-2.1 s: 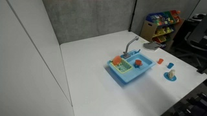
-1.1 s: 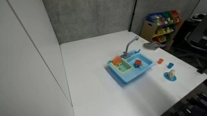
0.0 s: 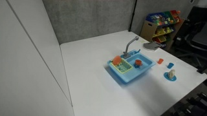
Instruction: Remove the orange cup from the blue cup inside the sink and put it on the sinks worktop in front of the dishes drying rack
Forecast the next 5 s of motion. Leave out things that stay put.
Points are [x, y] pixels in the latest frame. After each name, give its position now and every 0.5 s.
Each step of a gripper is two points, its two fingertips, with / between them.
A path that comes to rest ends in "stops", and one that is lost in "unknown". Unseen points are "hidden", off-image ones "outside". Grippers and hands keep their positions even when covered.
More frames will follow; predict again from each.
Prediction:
gripper: [189, 41]/[178, 45] [177, 43]/[167, 46] [165, 43]/[155, 45] [156, 47]/[147, 50] [152, 52]/[144, 55] [152, 52]/[144, 54] [151, 56]/[143, 58] [146, 58]/[139, 61] [144, 59]/[137, 61] [143, 60]/[136, 62] [142, 61]/[135, 63]

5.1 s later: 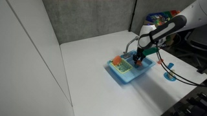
orange cup with handle: [138, 63] [138, 60] [138, 56] [142, 59] [144, 63] [141, 65] [139, 66] [138, 66] [134, 68] [132, 70] [130, 72]
gripper: [141, 61]/[136, 63] [140, 60]/[136, 62] [141, 55]/[136, 57] [143, 55]/[139, 57] [147, 61]/[142, 63] [142, 64]/[138, 66] [141, 63]/[137, 66] [139, 64]/[135, 67] [134, 65]/[133, 69] [132, 67]/[132, 72] [130, 69]/[130, 75]

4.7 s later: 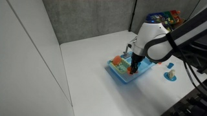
gripper: [132, 68]/[131, 73] [130, 70]/[130, 75] [129, 70]/[129, 75] [130, 70]/[130, 75] [130, 68]/[131, 76] [131, 66]/[130, 74] [137, 62]/[133, 68] [146, 58]/[139, 63] [154, 52]/[146, 57] [166, 43]/[156, 47] [184, 30]/[172, 34]

